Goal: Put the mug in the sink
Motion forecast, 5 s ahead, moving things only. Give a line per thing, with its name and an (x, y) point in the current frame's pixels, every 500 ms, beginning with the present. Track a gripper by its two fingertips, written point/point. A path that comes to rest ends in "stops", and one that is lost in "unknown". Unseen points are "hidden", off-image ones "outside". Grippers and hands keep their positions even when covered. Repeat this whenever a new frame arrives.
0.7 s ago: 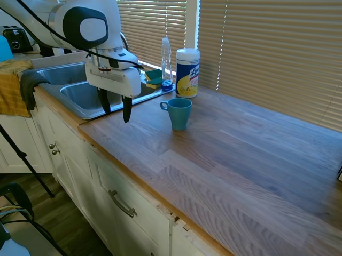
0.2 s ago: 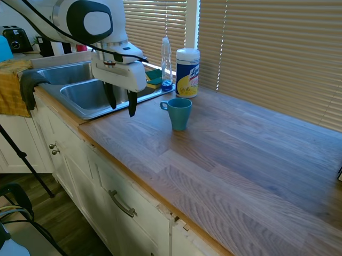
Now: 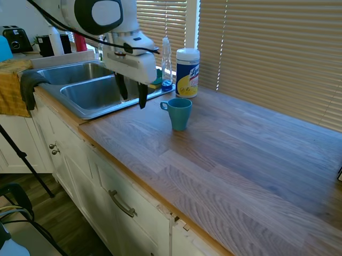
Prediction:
teal mug: (178, 114) (178, 114) (178, 114) (178, 114) (178, 114) (178, 113) (170, 103) (147, 79) (117, 69) (110, 80) (110, 95)
gripper: (143, 106)/(127, 98) (173, 96)/(160, 86) (194, 110)/(185, 98) (193, 123)/(184, 111) (189, 125)/(181, 115) (186, 123)/(182, 118) (181, 116)/(181, 115) (157, 82)/(156, 82) (118, 71)/(118, 71) (108, 81)/(108, 81) (118, 101)/(118, 101)

